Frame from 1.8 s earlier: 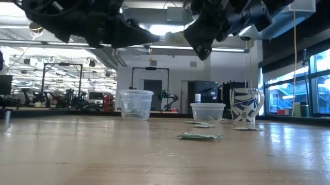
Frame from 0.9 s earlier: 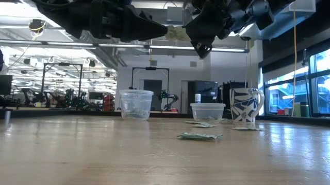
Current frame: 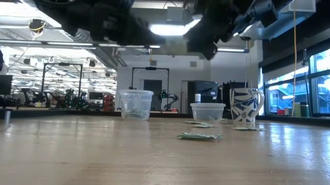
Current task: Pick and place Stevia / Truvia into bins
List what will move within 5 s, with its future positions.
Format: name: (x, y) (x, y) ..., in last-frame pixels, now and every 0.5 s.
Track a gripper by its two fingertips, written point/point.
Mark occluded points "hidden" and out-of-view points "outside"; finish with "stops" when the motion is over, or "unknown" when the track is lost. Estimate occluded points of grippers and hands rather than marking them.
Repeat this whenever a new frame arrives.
green and white sweetener packet: (173, 46) (147, 79) (142, 89) (137, 100) (134, 108) stops
green and white sweetener packet: (194, 122) (194, 122) (194, 122) (194, 122) (195, 122) (195, 122) (178, 107) (159, 90) (157, 81) (154, 73) (154, 71)
robot's left gripper: (164, 40)/(164, 40) (140, 72)/(140, 72) (135, 82)/(135, 82) (133, 83)/(133, 83) (133, 82)/(133, 83) (133, 82)/(133, 83) (142, 75)/(141, 77) (144, 77)/(139, 83) (152, 70)/(147, 77) (150, 71)/(148, 74) (149, 73)/(149, 73)
robot's right gripper: (184, 38)/(181, 49) (196, 66)/(195, 75) (193, 75)/(195, 79) (191, 97)/(195, 97) (196, 123)/(200, 122) (199, 124)/(201, 124) (188, 115)/(189, 115) (158, 77)/(159, 78) (155, 70)/(156, 71) (157, 72)/(157, 73) (168, 82)/(169, 85)

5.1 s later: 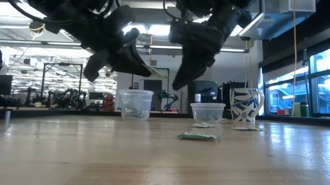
green and white sweetener packet: (155, 71) (147, 74) (138, 87) (136, 89) (137, 107) (138, 111) stops
green and white sweetener packet: (204, 125) (204, 125) (204, 125) (204, 125) (204, 125) (204, 125) (204, 125) (201, 121) (182, 106) (167, 87) (164, 81)
robot's left gripper: (149, 73)/(149, 73) (144, 73)/(144, 73) (132, 89)/(132, 89) (130, 91)/(130, 91) (130, 91)/(131, 91) (137, 81)/(138, 81) (138, 78)/(138, 77) (142, 72)/(142, 73) (142, 56)/(139, 58) (147, 62)/(141, 70) (152, 59)/(151, 60)
robot's right gripper: (174, 86)/(174, 89) (198, 102)/(198, 102) (200, 103)/(201, 104) (202, 104)/(203, 104) (203, 107)/(207, 107) (206, 121)/(210, 121) (212, 128)/(213, 128) (208, 126)/(208, 126) (183, 96)/(183, 96) (170, 75)/(170, 75) (167, 72)/(167, 72)

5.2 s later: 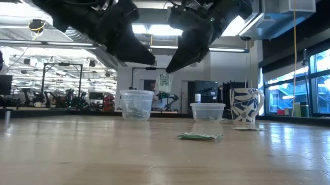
green and white sweetener packet: (163, 82) (158, 76) (154, 71) (150, 67) (149, 66) (149, 66) (141, 77) (135, 86) (134, 88) (135, 96) (136, 107)
robot's left gripper: (153, 62)/(153, 59) (153, 64)/(154, 59) (151, 66)/(152, 62) (151, 64)/(151, 63) (151, 63)/(151, 63) (151, 59)/(151, 59) (141, 77)/(142, 77) (134, 85)/(134, 85) stops
robot's right gripper: (167, 72)/(167, 72) (165, 68)/(165, 68) (158, 61)/(158, 61) (155, 57)/(155, 57) (155, 55)/(156, 57) (202, 60)/(202, 65) (237, 97)/(237, 100) (245, 107)/(246, 109) (247, 110)/(250, 111) (251, 124)/(254, 124) (252, 125)/(255, 124)

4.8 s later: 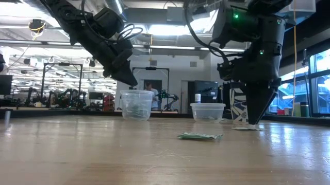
green and white sweetener packet: (247, 128) (248, 128) (248, 127) (242, 119) (198, 79) (165, 48) (155, 35) (150, 30) (149, 31) (149, 39) (147, 71)
robot's left gripper: (134, 84)/(136, 84) (134, 84)/(136, 84) (134, 84)/(136, 84) (147, 70)/(146, 72) (144, 51)/(139, 56) (143, 40)/(138, 48) (147, 24)/(143, 33) (145, 24)/(142, 30) (143, 27)/(143, 27) (149, 37)/(149, 37) (145, 68)/(145, 68)
robot's right gripper: (251, 124)/(254, 124) (253, 132)/(256, 130) (254, 131)/(255, 131) (244, 116)/(244, 116) (197, 75)/(197, 75) (172, 52)/(172, 53) (161, 36)/(161, 36) (155, 28)/(155, 28) (155, 28)/(155, 30) (166, 39)/(166, 45) (197, 57)/(192, 65)

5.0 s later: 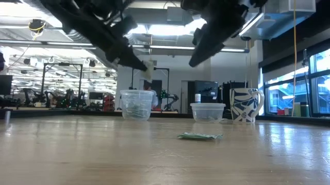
green and white sweetener packet: (147, 71) (141, 84) (139, 91) (138, 98) (136, 105) stops
green-edged sweetener packet: (200, 136) (200, 136) (200, 136) (202, 132) (204, 127) (206, 106) (208, 79) (207, 58) (206, 79) (207, 101) (207, 112)
robot's left gripper: (145, 68)/(145, 68) (137, 81)/(137, 81) (135, 87)/(135, 87) (136, 87)/(136, 87) (136, 87)/(137, 87) (136, 87)/(136, 87) (137, 85)/(138, 86) (142, 80)/(143, 80) stops
robot's right gripper: (197, 57)/(192, 65) (212, 71)/(204, 79) (219, 91)/(210, 98) (223, 130)/(212, 130) (218, 139)/(213, 138) (216, 136)/(216, 136) (212, 102)/(211, 102) (212, 66)/(212, 66) (209, 84)/(209, 84) (210, 105)/(210, 105) (209, 107)/(210, 106)

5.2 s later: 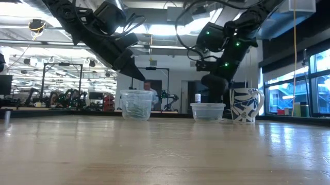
green and white sweetener packet: (223, 120) (223, 120) (223, 120) (223, 120) (223, 120) (223, 120) (223, 120) (223, 120) (222, 120) (220, 110) (181, 90)
robot's left gripper: (142, 79)/(143, 79) (143, 79)/(144, 79) (143, 79)/(144, 79) (143, 79)/(144, 79) (144, 79)/(144, 78) (144, 79)/(144, 78) (144, 79)/(144, 78) (144, 79)/(144, 78) (144, 79)/(144, 78) (144, 79)/(144, 78) (142, 67)/(143, 67)
robot's right gripper: (207, 106)/(208, 105) (207, 69)/(211, 69) (216, 65)/(221, 66) (217, 97)/(221, 97) (219, 104)/(222, 104) (217, 104)/(220, 104) (221, 110)/(224, 110) (221, 119)/(224, 118) (224, 120)/(224, 120) (220, 112)/(220, 112) (193, 85)/(193, 85)

